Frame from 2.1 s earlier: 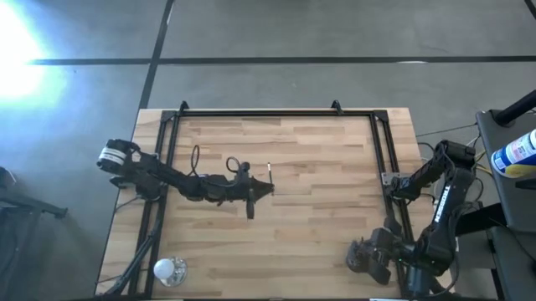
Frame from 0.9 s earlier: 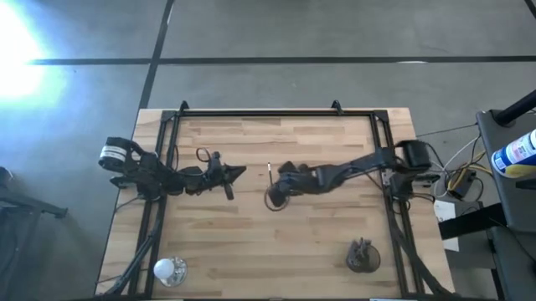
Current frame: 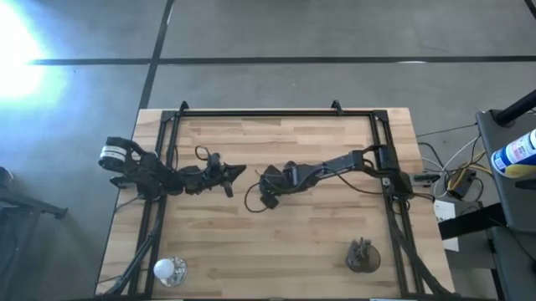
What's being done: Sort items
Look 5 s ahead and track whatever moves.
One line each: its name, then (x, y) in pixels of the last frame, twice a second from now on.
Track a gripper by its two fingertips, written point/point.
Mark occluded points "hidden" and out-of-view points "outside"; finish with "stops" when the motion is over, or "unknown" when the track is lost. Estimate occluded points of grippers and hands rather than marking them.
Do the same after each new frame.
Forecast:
dark pencil with white tip: (267, 181) (268, 173) (269, 166) (269, 168) (271, 176) (278, 185) (279, 185) (280, 186) (300, 193) (324, 212) (347, 234)
robot's left gripper: (246, 167)/(246, 167) (251, 171)/(251, 171) (263, 169)/(262, 173) (270, 166)/(270, 171) (274, 174)/(274, 174) (281, 184)/(281, 184) (282, 184)/(282, 185) (282, 185)/(282, 185) (279, 180)/(279, 187) (262, 175)/(262, 182) (257, 174)/(257, 181)
robot's right gripper: (275, 187)/(275, 186) (277, 187)/(277, 187) (273, 173)/(273, 173) (272, 175)/(272, 175) (280, 177)/(281, 174) (280, 177)/(282, 169) (278, 177)/(278, 175) (279, 179)/(279, 179) (297, 184)/(297, 184) (340, 212)/(340, 212) (363, 241)/(363, 241)

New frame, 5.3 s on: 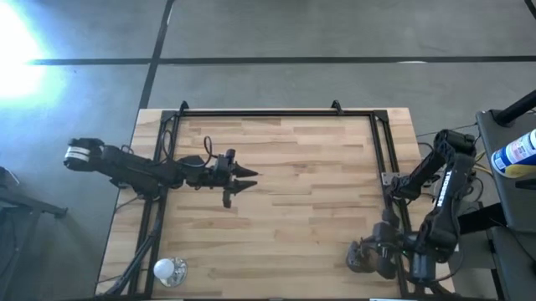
robot's left gripper: (257, 173)/(257, 181) (251, 170)/(251, 173) (236, 160)/(236, 160) (222, 155)/(222, 155) (210, 154)/(210, 154) stops
robot's right gripper: (364, 245)/(364, 243) (362, 245)/(362, 239) (314, 205)/(314, 205) (306, 160)/(306, 160) (330, 158)/(330, 158) (342, 161)/(342, 161) (339, 157)/(339, 157) stops

